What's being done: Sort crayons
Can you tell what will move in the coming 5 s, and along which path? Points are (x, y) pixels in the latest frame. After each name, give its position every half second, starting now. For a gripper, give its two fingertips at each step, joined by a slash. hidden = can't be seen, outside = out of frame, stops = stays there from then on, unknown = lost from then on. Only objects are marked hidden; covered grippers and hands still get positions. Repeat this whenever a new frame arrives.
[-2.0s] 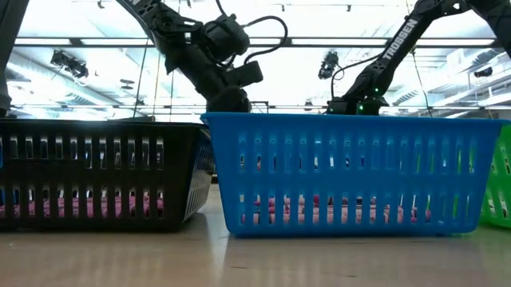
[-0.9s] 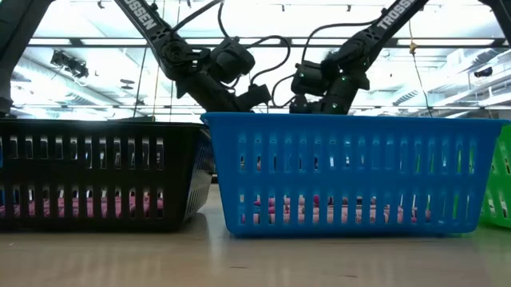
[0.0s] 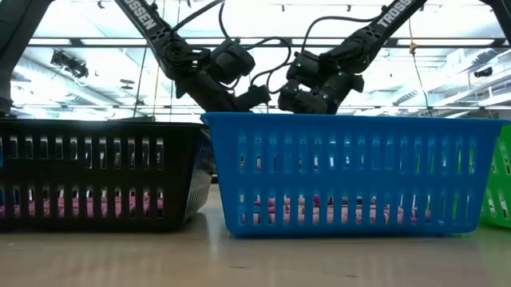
peach crayon: hidden hidden hidden (257, 115) (259, 86) (268, 87) (289, 132) (309, 176) (321, 203) stops
robot's left gripper: (273, 157)/(273, 160) (275, 159)/(275, 159) (266, 152)/(266, 152) (232, 108)/(232, 107) (193, 80)/(193, 77) (277, 73)/(279, 68) (337, 138)/(342, 134) (333, 136)/(357, 114) (302, 69)/(311, 53) (270, 111)/(271, 113) (261, 138)/(262, 140)
robot's right gripper: (283, 153)/(283, 153) (285, 151)/(286, 154) (305, 139)/(308, 142) (327, 159)/(329, 160) (328, 161)/(330, 161) (326, 160)/(328, 160) (324, 157)/(326, 158) (319, 155)/(321, 155) (302, 143)/(304, 145) (307, 147)/(309, 147) (307, 147)/(309, 148)

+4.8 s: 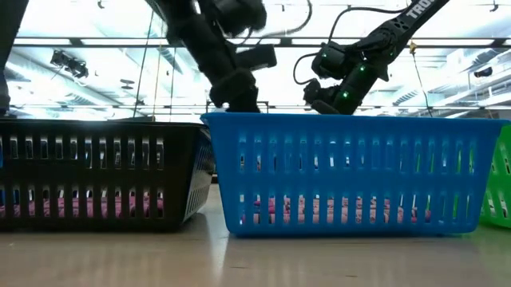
robot's left gripper: (267, 131)/(268, 134) (247, 143)/(250, 145) (247, 140)/(250, 142) (259, 144)/(262, 146) (259, 146)/(261, 145) (247, 132)/(248, 132) stops
robot's right gripper: (309, 148)/(311, 149) (305, 145)/(307, 145) (305, 145)/(307, 145) (306, 143)/(308, 143) (300, 156)/(303, 156) (283, 168)/(286, 168) (279, 175)/(282, 175) (286, 176)/(289, 176) (283, 177)/(291, 176) (285, 181)/(293, 180) (285, 176)/(292, 175)

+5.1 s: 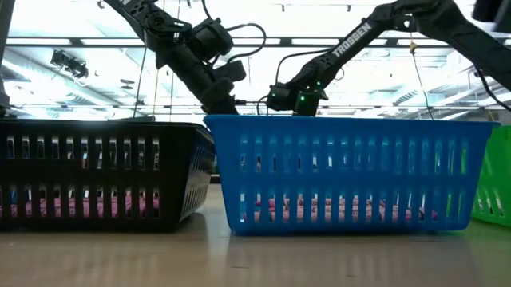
robot's right gripper: (285, 172)/(292, 171) (287, 176)/(294, 174) (290, 179)/(297, 177) (297, 184)/(302, 183) (291, 182)/(295, 178) (292, 179)/(296, 175) (293, 183)/(297, 181) (296, 183)/(298, 182) (300, 182)/(301, 179) (304, 183)/(305, 182) (315, 187)/(315, 186)

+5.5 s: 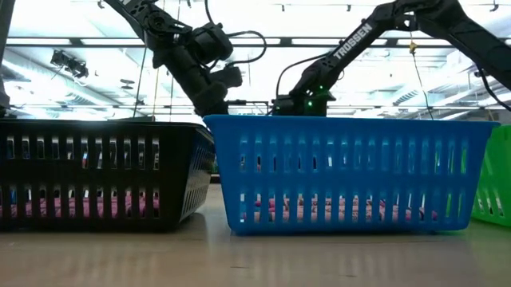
pink crayon: hidden hidden hidden hidden hidden hidden hidden (150, 46) (105, 37) hidden hidden
robot's left gripper: (236, 139)/(237, 139) (239, 156)/(240, 158) (243, 158)/(242, 160) (258, 149)/(251, 157) (258, 145)/(251, 155) (252, 150)/(251, 151) (237, 147)/(236, 148) (172, 84)/(171, 82) (53, 49)/(50, 46) outside outside
robot's right gripper: (313, 186)/(313, 186) (304, 180)/(304, 180) (289, 174)/(289, 174) (280, 163)/(280, 163) (271, 150)/(271, 150) (269, 144)/(269, 147) (294, 145)/(294, 151) (297, 161)/(298, 163) (287, 162)/(289, 163) (289, 155)/(290, 155) (296, 118)/(297, 119)

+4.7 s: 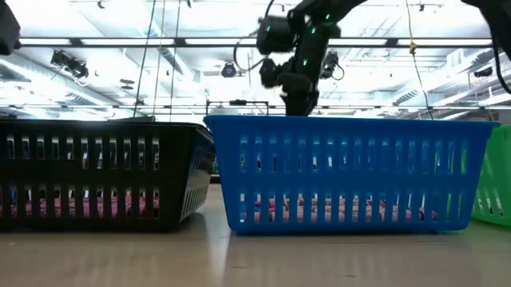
robot's left gripper: outside outside (123, 50)/(117, 41) (148, 15)/(147, 10) (140, 11)/(140, 10) (129, 25)/(129, 25) (137, 45)/(137, 45) (138, 50)/(137, 47) stops
robot's right gripper: (289, 137)/(290, 137) (303, 109)/(304, 111) (333, 72)/(333, 75) (365, 45)/(363, 50) (382, 34)/(379, 38) (397, 38)/(395, 41) (390, 62)/(389, 66) stops

